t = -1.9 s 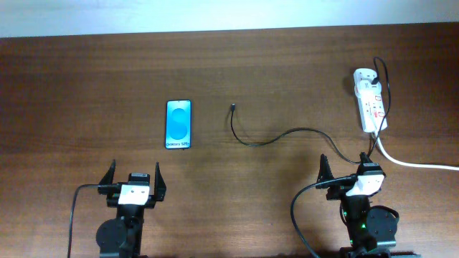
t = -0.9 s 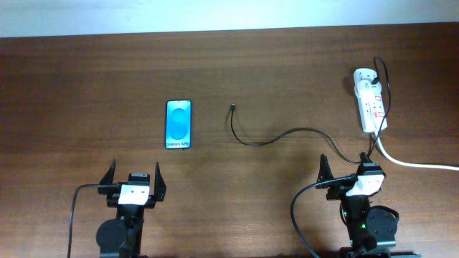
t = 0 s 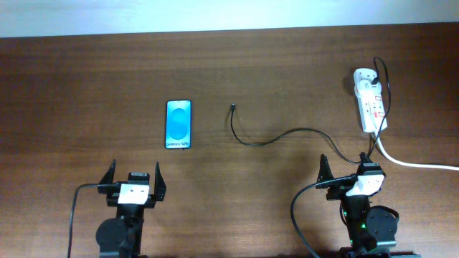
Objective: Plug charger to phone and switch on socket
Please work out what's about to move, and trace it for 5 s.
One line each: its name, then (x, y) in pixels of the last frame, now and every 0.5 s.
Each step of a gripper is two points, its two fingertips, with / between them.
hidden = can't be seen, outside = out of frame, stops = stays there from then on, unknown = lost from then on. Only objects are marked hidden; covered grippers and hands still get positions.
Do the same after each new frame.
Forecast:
robot's left gripper: (115, 162)/(155, 164) (114, 133)/(155, 140) (136, 98)/(171, 104) (143, 102)/(177, 100) (149, 108)/(182, 104) (162, 120)/(190, 115) (166, 125)/(194, 121) (162, 113)/(190, 113) (165, 122)/(192, 122) (169, 127)/(193, 127) (171, 127)/(195, 126)

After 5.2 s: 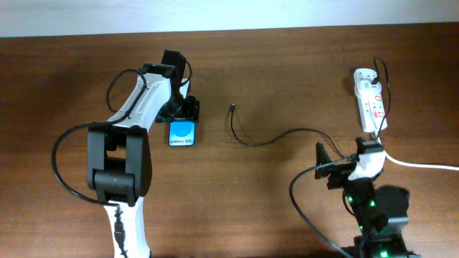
blue-screen smartphone: (182, 123) (185, 118) (193, 111) (203, 106) (214, 107) (226, 111) (238, 102) (255, 76) (251, 58) (248, 50) (246, 45)
robot's left gripper: (171, 122)/(195, 121) (171, 120)/(194, 112) (189, 127)/(198, 102) (199, 117)/(205, 91) (209, 117)/(216, 92) (223, 123)/(233, 99) (225, 122)/(235, 98) (226, 94)/(226, 94) (223, 69)/(223, 65) (225, 54)/(226, 49) (239, 36)/(240, 31)
robot's right gripper: (319, 143)/(356, 138) (308, 129)/(341, 125) (307, 123)/(333, 135) (301, 97)/(329, 107) (234, 101)/(253, 103) (227, 111)/(239, 113) (234, 115)/(235, 115) (261, 85)/(261, 85) (255, 55)/(255, 55) (244, 56)/(244, 56) (244, 48)/(244, 48)

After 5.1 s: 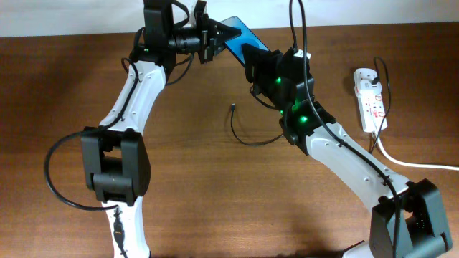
blue-screen smartphone: (246, 44) (235, 43) (224, 42) (202, 51) (178, 64) (178, 64) (178, 64) (181, 65) (189, 66) (200, 66) (206, 67)
black charging cable: (318, 131) (318, 131) (318, 131) (318, 131) (318, 131) (318, 131) (318, 131) (320, 131) (316, 132) (309, 134) (305, 135)
robot's left gripper: (239, 34)/(239, 32) (238, 24)/(239, 19) (235, 19)/(236, 18) (191, 36)/(191, 35) (185, 41)/(185, 41) (185, 41)/(185, 40) (185, 41)/(185, 40) (186, 41)/(185, 40) (201, 44)/(201, 44) (212, 45)/(212, 45) (214, 44)/(214, 43)
robot's right gripper: (243, 49)/(243, 49) (240, 50)/(240, 50) (231, 46)/(237, 67) (268, 80)/(289, 92) (235, 105)/(245, 109) (228, 110)/(237, 114) (226, 112)/(233, 115) (240, 101)/(240, 101) (238, 126)/(238, 126) (225, 128)/(225, 128) (216, 121)/(216, 121)

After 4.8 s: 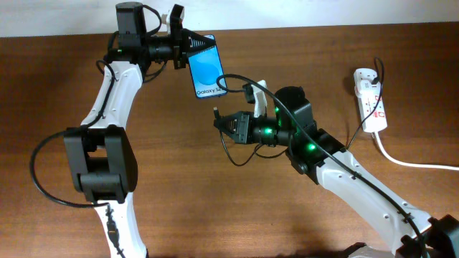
robot's left gripper: (213, 44)/(214, 43) (217, 45)/(217, 44) (218, 45)/(218, 45) (218, 45)/(218, 45) (219, 46)/(219, 45) (219, 46)/(219, 45) (219, 46)/(219, 45) (219, 46)/(219, 45) (219, 46)/(219, 45) (222, 47)/(223, 46) (223, 48)/(223, 47)
robot's right gripper: (216, 123)/(216, 123) (216, 118)/(216, 118) (215, 116)/(215, 116) (214, 114)/(214, 115) (211, 118)/(211, 118) (211, 121)/(211, 121) (213, 120)/(213, 120) (217, 116)/(217, 116) stops

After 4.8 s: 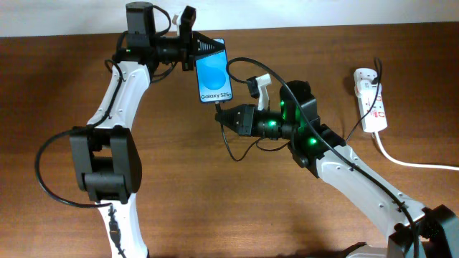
blue-screen smartphone: (213, 71) (210, 68) (211, 78) (211, 98) (207, 120) (204, 126) stops
black charging cable: (305, 134) (304, 133) (302, 140) (301, 148) stops
robot's left gripper: (223, 47)/(223, 47) (222, 46)/(222, 46) (223, 47)/(223, 46) (222, 77)/(223, 76) (211, 108)/(212, 108) (206, 110)/(217, 105) (151, 99)/(167, 96) (87, 75)/(122, 67) stops
robot's right gripper: (218, 117)/(218, 117) (217, 112)/(217, 112) (235, 103)/(239, 105) (255, 104)/(270, 105) (259, 108)/(277, 111) (260, 107)/(279, 111) (260, 112)/(280, 115) (332, 84)/(357, 92) (351, 86)/(377, 97) stops

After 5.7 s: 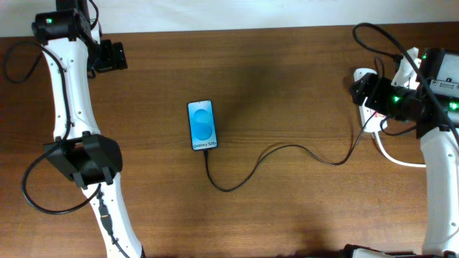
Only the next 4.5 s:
robot's right gripper: (352, 88)/(378, 99) (352, 80)/(380, 92) (424, 72)/(454, 92) (406, 87)/(426, 104) (384, 89)/(410, 103) (381, 93)/(407, 108) (380, 97)/(407, 111) (381, 98)/(406, 114) (379, 98)/(402, 116) (375, 98)/(401, 114)

